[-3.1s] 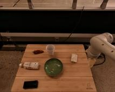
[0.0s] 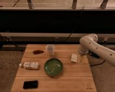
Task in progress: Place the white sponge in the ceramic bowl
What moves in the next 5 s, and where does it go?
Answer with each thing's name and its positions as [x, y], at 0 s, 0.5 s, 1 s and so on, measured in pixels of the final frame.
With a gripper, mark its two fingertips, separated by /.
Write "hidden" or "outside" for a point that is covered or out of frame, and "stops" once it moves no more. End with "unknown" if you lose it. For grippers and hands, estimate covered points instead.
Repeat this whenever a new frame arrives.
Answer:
white sponge: [74, 58] [74, 58] [74, 58] [74, 58] [74, 58] [73, 58] [73, 58] [72, 58] [71, 58] [71, 58] [70, 59]
robot's right gripper: [79, 63]/[76, 52] [80, 63]/[76, 52] [79, 63]/[74, 53] [78, 61]/[72, 52] [78, 61]/[71, 53] [78, 62]/[70, 54] [75, 61]/[72, 58] [74, 59]/[74, 59] [74, 59]/[74, 58] [74, 58]/[74, 57] [74, 57]/[74, 57]

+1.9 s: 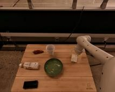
white sponge: [74, 58] [74, 58] [73, 58] [72, 58] [72, 58] [71, 58] [70, 58] [70, 59] [69, 59] [68, 59] [68, 59]
robot's right gripper: [78, 61]/[71, 53] [78, 62]/[71, 54] [76, 61]/[71, 57] [74, 59]/[74, 58] [74, 59]/[74, 58] [74, 58]/[74, 58] [74, 58]/[74, 57] [74, 57]/[73, 57] [71, 57]/[71, 57] [69, 59]/[69, 58] [67, 59]/[67, 58]

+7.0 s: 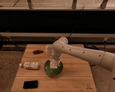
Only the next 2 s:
white sponge: [54, 64] [53, 65] [52, 65] [53, 67] [54, 67]
robot's right gripper: [54, 64]/[53, 63] [53, 65]/[51, 64] [56, 67]/[47, 62] [58, 67]/[47, 62] [59, 67]/[47, 62]

